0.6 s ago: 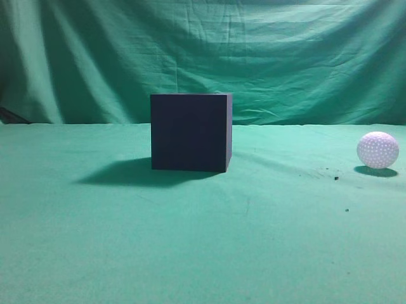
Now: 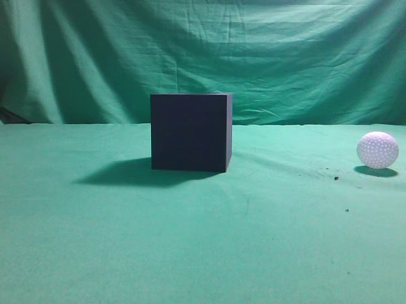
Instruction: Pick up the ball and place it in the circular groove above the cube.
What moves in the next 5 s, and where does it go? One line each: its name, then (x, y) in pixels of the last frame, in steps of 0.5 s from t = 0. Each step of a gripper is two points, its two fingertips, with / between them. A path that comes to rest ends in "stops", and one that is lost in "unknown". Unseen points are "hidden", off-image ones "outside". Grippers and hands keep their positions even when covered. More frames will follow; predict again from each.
white dimpled ball: (378, 150) (378, 150) (378, 150) (378, 150) (378, 150) (378, 150) (365, 138) (309, 89) (253, 40) (205, 51) (198, 77)
robot's right gripper: outside outside outside outside outside (392, 114)/outside (350, 157)/(391, 152) (359, 157)/(383, 155) (260, 38)/(281, 41) (182, 61)/(203, 64) (176, 85)/(204, 86)

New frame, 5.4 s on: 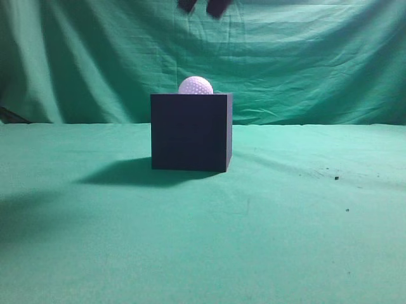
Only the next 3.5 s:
robot's right gripper: (186, 13)/(208, 17) outside stops

